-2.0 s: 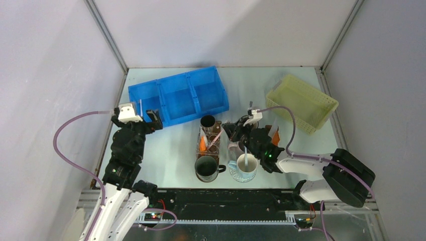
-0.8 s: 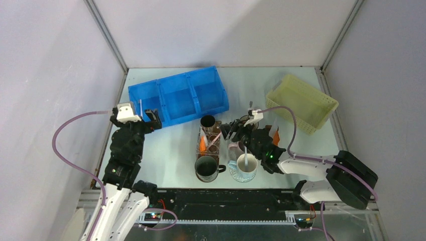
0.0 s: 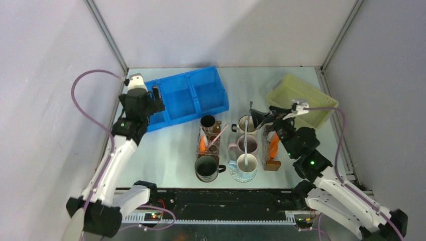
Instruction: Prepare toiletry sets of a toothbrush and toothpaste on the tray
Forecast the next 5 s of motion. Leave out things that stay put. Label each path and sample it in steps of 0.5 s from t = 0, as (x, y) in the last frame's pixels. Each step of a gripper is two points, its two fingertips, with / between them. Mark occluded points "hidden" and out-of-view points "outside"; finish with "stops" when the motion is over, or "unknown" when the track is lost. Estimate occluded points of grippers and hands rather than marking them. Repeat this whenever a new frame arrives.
blue three-compartment bin: (178, 99) (178, 99) (178, 99) (175, 99) (173, 99) (172, 100) (169, 101) stops
white toothbrush: hidden (141, 113) (141, 113) (139, 115) (136, 117) (136, 118) (136, 119) (136, 119) (136, 106) (137, 99) (155, 92)
robot's left gripper: (137, 106)/(157, 100) (135, 101)/(152, 96) (139, 106)/(153, 102) (139, 110)/(153, 105) (135, 114)/(145, 110) (134, 121)/(143, 118) (135, 129)/(141, 127) (138, 130)/(140, 129) (139, 118)/(140, 117) (139, 108)/(140, 107) (158, 104)/(160, 104)
robot's right gripper: (252, 109)/(270, 106) (273, 112)/(295, 110) (272, 117)/(294, 113) (271, 117)/(293, 113) (272, 117)/(294, 113) (275, 117)/(297, 113) (279, 120)/(301, 115) (279, 120)/(302, 116) (280, 121)/(303, 116) (273, 124)/(294, 116) (257, 127)/(274, 111)

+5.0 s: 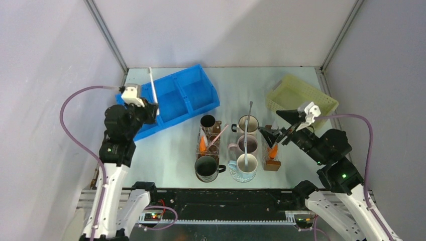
white toothbrush: (154, 91) (189, 103) (222, 115) (229, 121) (230, 127) (230, 130) (229, 134) (225, 141) (224, 143) stops
robot's left gripper: (157, 104)/(158, 104) (191, 116)/(192, 117) (213, 128)/(214, 129) (218, 132)/(219, 134) (218, 135)/(219, 136) (195, 112)/(209, 133) (135, 104)/(159, 104) (117, 111)/(139, 103) stops
robot's right gripper: (258, 126)/(275, 111) (244, 126)/(254, 106) (231, 125)/(236, 105) (230, 128)/(232, 112) (231, 123)/(231, 121) (236, 122)/(237, 120) (231, 127)/(231, 126) (225, 137)/(225, 136) (227, 139)/(228, 138) (223, 139)/(224, 138) (220, 141)/(220, 139)

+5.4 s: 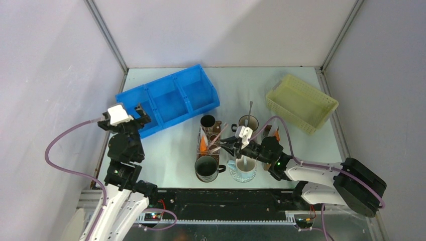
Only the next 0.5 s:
robot's right gripper: (218, 143)/(220, 140) (220, 145)/(226, 133)

